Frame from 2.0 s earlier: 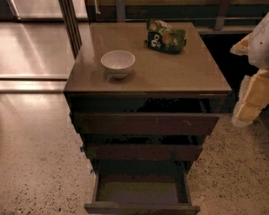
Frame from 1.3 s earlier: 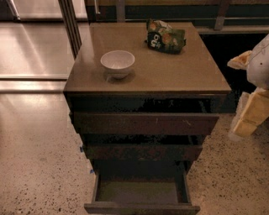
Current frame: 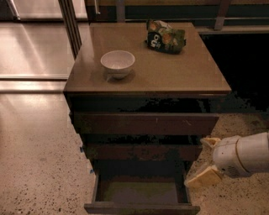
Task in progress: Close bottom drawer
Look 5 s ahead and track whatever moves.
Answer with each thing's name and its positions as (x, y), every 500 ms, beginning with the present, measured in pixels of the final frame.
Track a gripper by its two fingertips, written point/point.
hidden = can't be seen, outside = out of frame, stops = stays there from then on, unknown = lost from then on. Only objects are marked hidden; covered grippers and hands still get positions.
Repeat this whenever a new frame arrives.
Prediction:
robot gripper with yellow fingers: (201, 141)/(185, 184) (194, 153)/(188, 169) (192, 159)/(189, 167) (192, 163)/(190, 171) (193, 168)/(190, 176) (187, 176)/(185, 181) (181, 184)/(181, 187) (179, 187)/(179, 191) (179, 194)/(179, 198) (179, 200)/(178, 203) (178, 205)/(178, 208)

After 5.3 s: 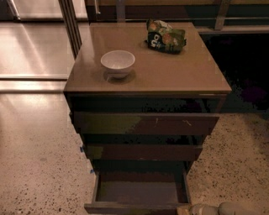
dark brown wooden drawer: (142, 189) (142, 188) (142, 186) (142, 180) (142, 175) (142, 170) (142, 167) (142, 166) (142, 164) (142, 162) (142, 161)
robot gripper with yellow fingers: (178, 208)/(177, 211) (177, 208)/(177, 211) (177, 208)/(177, 211) (176, 204)/(176, 207) (176, 195)/(176, 198) (176, 186)/(176, 189) (176, 182)/(176, 185) (176, 181)/(176, 183) (175, 178)/(175, 181) (175, 175)/(175, 178) (175, 173)/(175, 176)

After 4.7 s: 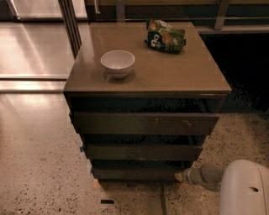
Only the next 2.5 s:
robot gripper with yellow fingers: (175, 174)/(175, 177) (175, 173)/(175, 176) (177, 182)/(177, 185) (180, 196)/(180, 199) (182, 209)/(183, 212) (178, 210)/(178, 213)

